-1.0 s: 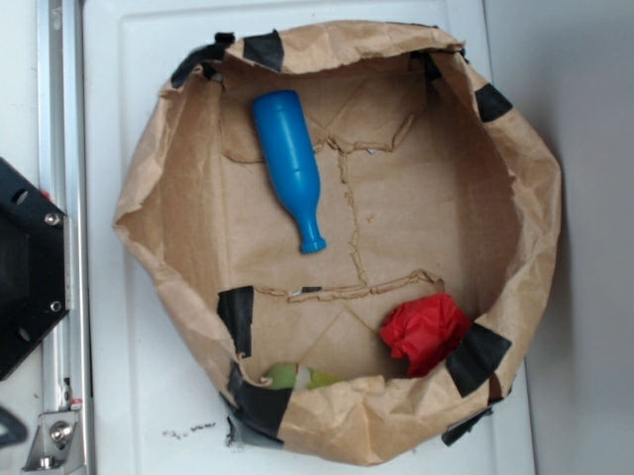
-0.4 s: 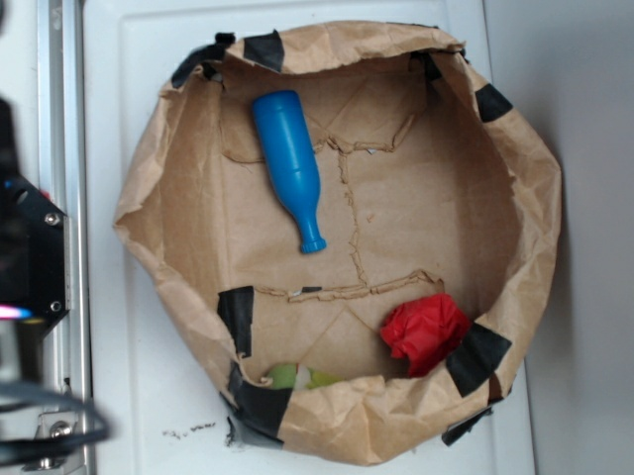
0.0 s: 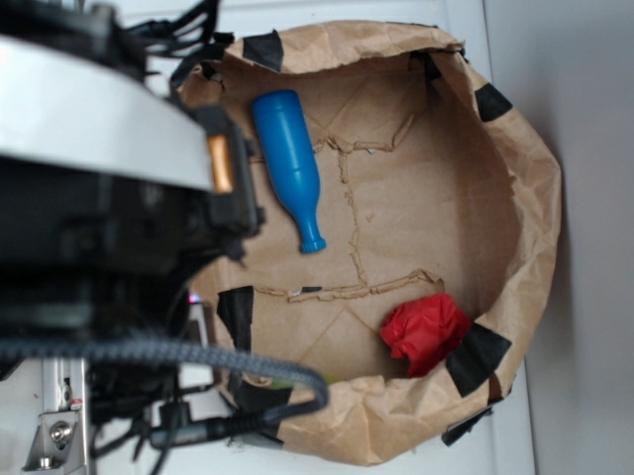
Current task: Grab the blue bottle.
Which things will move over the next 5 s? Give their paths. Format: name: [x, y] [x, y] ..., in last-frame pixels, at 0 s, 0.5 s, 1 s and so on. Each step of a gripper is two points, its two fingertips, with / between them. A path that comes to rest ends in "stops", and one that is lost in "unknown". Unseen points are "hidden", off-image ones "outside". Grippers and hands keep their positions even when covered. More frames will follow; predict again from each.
robot's right gripper: [169, 194]/[186, 355] [133, 227]/[145, 377] [156, 247]/[166, 389] [255, 191]/[222, 317] [260, 121]/[258, 254] [308, 124]/[279, 247] [341, 147]/[271, 236] [342, 170]/[269, 240] [338, 184]/[259, 238] [321, 189]/[235, 232] [322, 182]/[245, 225]

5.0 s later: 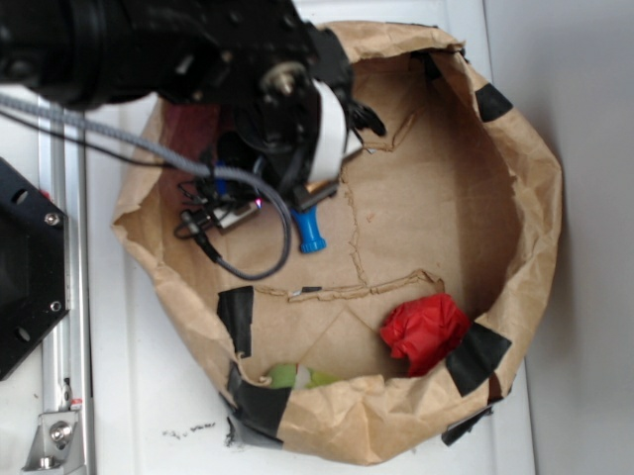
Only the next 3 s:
blue plastic bottle: [289, 166] [275, 171] [278, 170] [287, 174] [303, 180] [318, 186] [327, 190]
robot's right gripper: [322, 182]/[245, 225] [309, 172]/[239, 216] [308, 172]/[245, 210] [307, 173]/[251, 208] [314, 160]/[261, 203] [360, 157]/[329, 243] [310, 181]/[299, 289]

